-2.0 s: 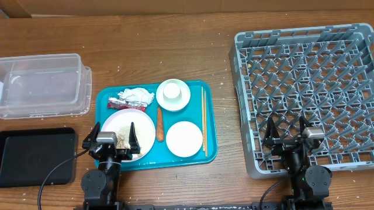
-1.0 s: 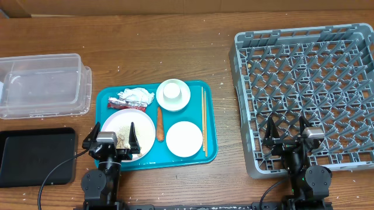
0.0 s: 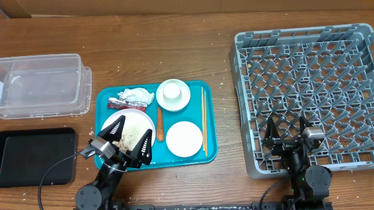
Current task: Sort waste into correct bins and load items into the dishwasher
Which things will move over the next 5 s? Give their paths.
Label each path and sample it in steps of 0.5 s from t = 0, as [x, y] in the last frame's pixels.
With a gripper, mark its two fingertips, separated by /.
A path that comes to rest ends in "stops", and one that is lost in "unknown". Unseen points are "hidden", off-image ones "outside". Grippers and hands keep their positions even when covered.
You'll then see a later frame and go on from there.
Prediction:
robot's left gripper: [125, 116]/[150, 129] [124, 111]/[153, 123] [133, 48]/[159, 66] [107, 78]/[140, 78] [104, 87]/[135, 75] [112, 93]/[139, 77] [107, 101]/[130, 88] [108, 108]/[129, 96] [111, 105]/[126, 96] [111, 106]/[126, 96] [106, 101]/[126, 91]

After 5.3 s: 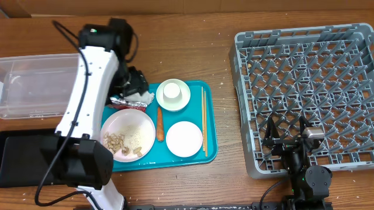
large pink plate: [128, 135] [128, 135] [128, 135] [128, 135] [126, 136] [118, 134] [99, 133] [79, 132] [57, 134] [32, 141] [32, 140]
rice and peanut scraps: [123, 141] [123, 141] [123, 141] [123, 141] [122, 142] [113, 142] [93, 143] [72, 144] [50, 147] [30, 158] [39, 160]
robot's left gripper: [115, 105]/[141, 95] [126, 118]/[151, 110] [138, 124]/[157, 117] [140, 123]/[156, 117] [148, 121]/[149, 120] [146, 125]/[146, 125] [139, 125]/[139, 125] [124, 120]/[125, 120] [75, 110]/[75, 110] [40, 115]/[40, 115] [29, 117]/[29, 117]

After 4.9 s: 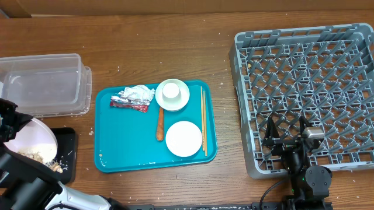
large pink plate: [31, 142] [34, 133] [29, 133] [28, 134] [38, 139] [96, 132] [117, 132] [124, 134] stops
red foil wrapper: [129, 104] [129, 104] [129, 104] [129, 104] [129, 104] [129, 104] [129, 104] [129, 104] [130, 104] [135, 102] [133, 91]
robot's left gripper: [31, 117]/[31, 117] [22, 113]/[22, 113] [10, 117]/[10, 117] [3, 119]/[2, 119] [13, 121]/[13, 121] [117, 107]/[117, 107] [145, 126]/[150, 125] [127, 98]/[153, 90] [117, 105]/[135, 92] [128, 102]/[128, 102] [120, 85]/[120, 85]

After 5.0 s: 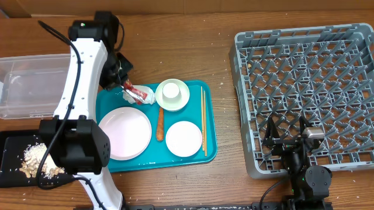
red foil wrapper: [133, 91] [45, 66] [47, 83] [50, 99] [50, 103] stops
crumpled white napkin: [139, 94] [139, 94] [139, 94] [139, 94] [136, 91] [133, 87] [130, 83] hidden [47, 87] stops
robot's left gripper: [120, 85]/[120, 85] [25, 64]/[27, 62] [72, 75]/[89, 50] [123, 92]/[142, 77] [127, 97]/[140, 85] [129, 102]/[139, 93] [124, 78]/[124, 78] [23, 70]/[28, 61] [67, 61]/[91, 43] [99, 46]/[124, 54] [99, 35]/[113, 59]

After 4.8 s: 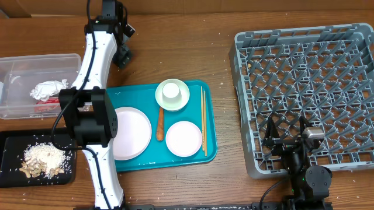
robot's left gripper: [98, 42]/[119, 60] [90, 45]/[101, 67] [96, 56]/[103, 78] [97, 62]/[97, 62] [89, 19]/[89, 19] [21, 78]/[26, 74] [26, 81]/[48, 57] [106, 74]/[131, 59] [126, 71]/[158, 67] [86, 73]/[115, 56] [73, 76]/[99, 55]
robot's right gripper: [270, 118]/[300, 117] [270, 118]/[300, 117] [270, 118]/[300, 117] [270, 118]/[300, 117] [270, 118]/[300, 117] [270, 118]/[300, 117] [270, 118]/[300, 117] [270, 118]/[300, 117] [252, 128]/[274, 117] [256, 148]/[253, 130] [250, 96]/[260, 85]

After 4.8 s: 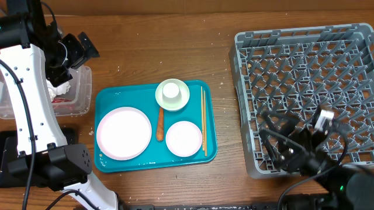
white cup: [171, 92] [171, 92] [171, 92] [171, 92] hidden hidden [200, 48] [292, 52] [353, 66] [354, 84] [354, 91]
robot's left gripper: [73, 76]/[98, 55] [69, 78]/[95, 57] [61, 81]/[89, 61] [60, 77]/[87, 56] [59, 75]/[87, 55] [59, 75]/[87, 55] [59, 75]/[87, 55] [58, 73]/[85, 53] [57, 72]/[85, 52] [57, 70]/[84, 50] [57, 70]/[84, 49]
robot's right gripper: [261, 130]/[263, 111] [199, 70]/[222, 63] [171, 85]/[196, 77] [153, 83]/[177, 73] [157, 92]/[181, 81] [164, 95]/[182, 87] [162, 70]/[177, 65] [308, 32]/[325, 41] outside [360, 65]/outside [226, 26]/[246, 34]

